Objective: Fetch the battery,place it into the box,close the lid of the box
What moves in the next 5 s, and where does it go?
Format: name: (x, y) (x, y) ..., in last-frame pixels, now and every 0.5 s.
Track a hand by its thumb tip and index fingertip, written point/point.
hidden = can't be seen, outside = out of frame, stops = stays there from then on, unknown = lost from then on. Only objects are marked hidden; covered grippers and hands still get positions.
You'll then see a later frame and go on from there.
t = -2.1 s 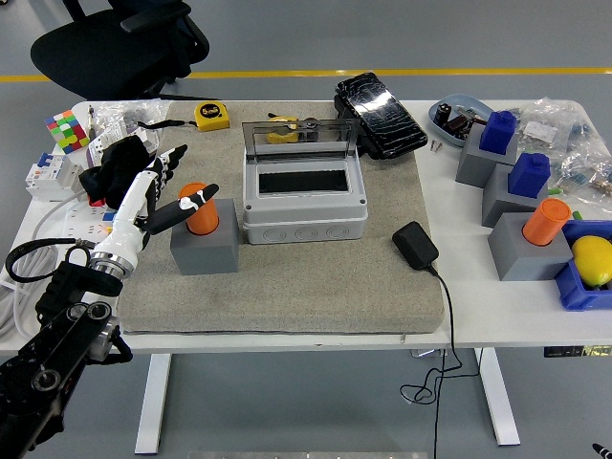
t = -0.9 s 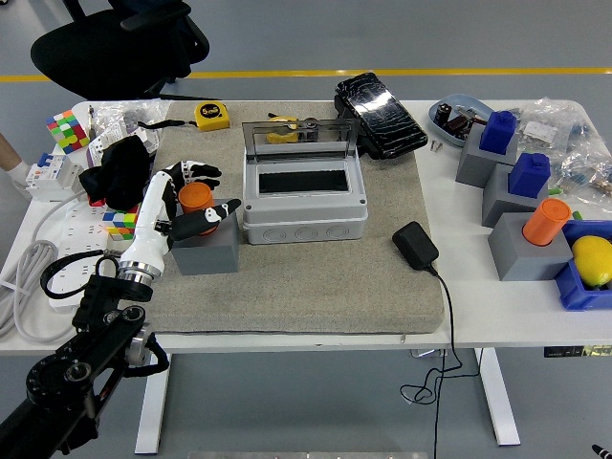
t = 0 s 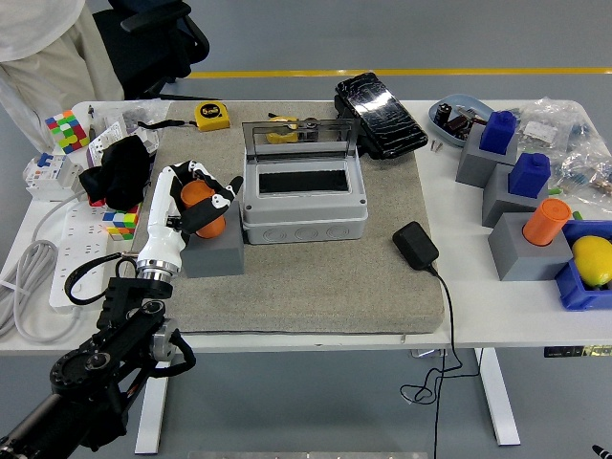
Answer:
orange cylindrical battery: (203, 208) (214, 182) (282, 184) (295, 176) (288, 171) (287, 171) (291, 177) (292, 182) stops
left robot hand: (240, 179)/(221, 189) (263, 164)/(239, 170) (332, 192)/(316, 167) (334, 191)/(327, 169) (318, 187)/(316, 170) (316, 187)/(315, 170) (316, 192)/(328, 157) (345, 190)/(359, 138) (353, 164)/(349, 107) (345, 166)/(328, 108) (354, 196)/(343, 139)
human hand on the left: outside (70, 81)/(65, 96) (131, 66)/(126, 77) (163, 61)/(159, 70) (190, 48)/(185, 58) (189, 47)/(185, 57) (192, 45)/(187, 55) (193, 47)/(188, 58) stops
human hand on the right: outside outside outside (331, 82)/(353, 115) (338, 143)/(365, 176) (338, 144)/(364, 178) (338, 145)/(364, 179) (337, 145)/(364, 179) (338, 146)/(364, 179) (340, 140)/(365, 179) (340, 135)/(365, 178)

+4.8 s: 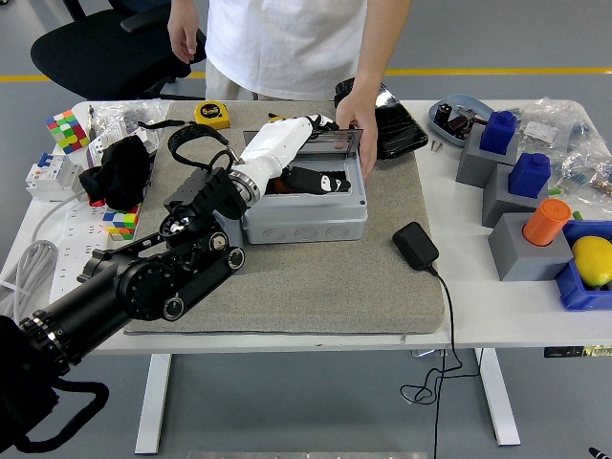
left robot hand: (349, 185)/(338, 127) (362, 212)/(350, 158) (334, 198)/(317, 150) (222, 133)/(199, 108) (146, 125)/(128, 116) (128, 123)/(112, 116) (109, 119)/(95, 114) (98, 115)/(84, 113) (92, 112)/(78, 111) stops
human hand on the left: (193, 53)/(188, 62) (194, 44)/(190, 54) (147, 31)/(143, 40) outside outside outside outside outside outside outside outside
human hand on the right: (341, 131)/(365, 179) (338, 141)/(365, 177) (272, 117)/(293, 140) outside outside outside outside outside outside outside outside

